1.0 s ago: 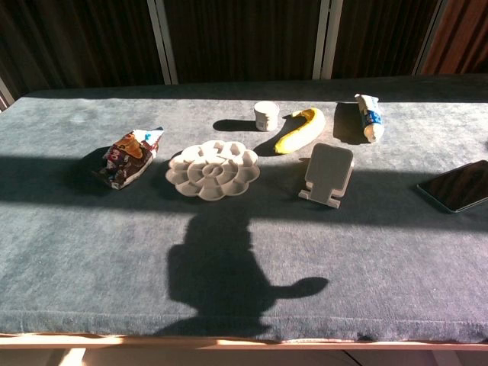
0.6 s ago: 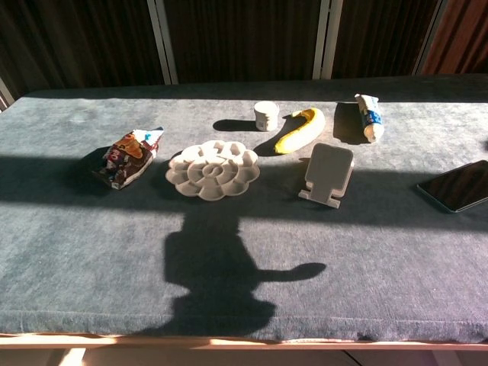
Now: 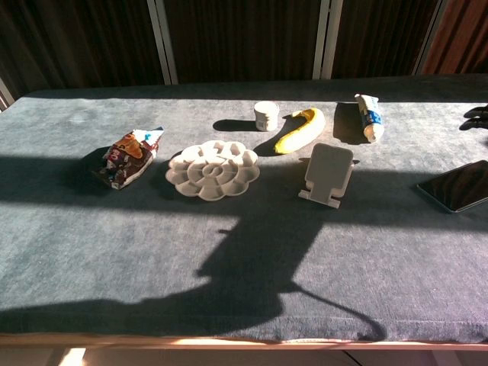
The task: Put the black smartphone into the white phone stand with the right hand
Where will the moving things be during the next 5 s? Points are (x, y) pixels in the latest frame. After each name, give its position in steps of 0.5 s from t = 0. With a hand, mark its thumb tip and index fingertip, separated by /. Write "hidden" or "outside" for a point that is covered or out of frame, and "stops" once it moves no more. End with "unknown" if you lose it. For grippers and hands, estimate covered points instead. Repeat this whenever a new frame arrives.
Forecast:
black smartphone: (468, 185) (468, 185) (468, 185) (468, 185) (468, 186) (468, 188) (469, 193) (463, 188) (450, 165) (438, 130) (394, 105)
right robot hand: (486, 153)/(460, 128) (486, 166)/(448, 146) (486, 186)/(457, 169) (486, 191)/(459, 172) (486, 193)/(460, 172) (486, 195)/(459, 174) (486, 202)/(455, 178) (483, 200)/(450, 171) (475, 180)/(441, 144) (472, 136)/(429, 102) (432, 95)/(377, 77)

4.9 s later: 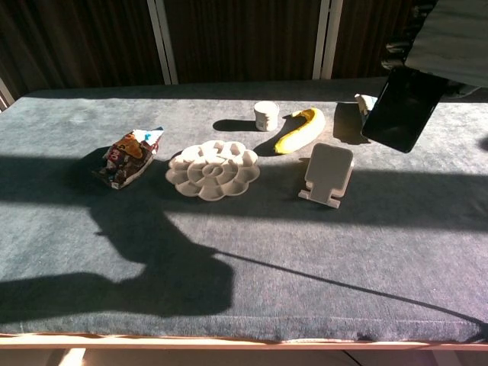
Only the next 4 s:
black smartphone: (405, 104) (352, 111) (339, 138) (331, 158) (328, 166) stops
right robot hand: (445, 95)/(390, 75) (383, 96)/(326, 88) (369, 125)/(314, 118) (361, 144)/(307, 137) (358, 152)/(305, 144) (360, 154)/(307, 146) (364, 153)/(297, 141) (364, 154)/(289, 138) (369, 150)/(282, 124)

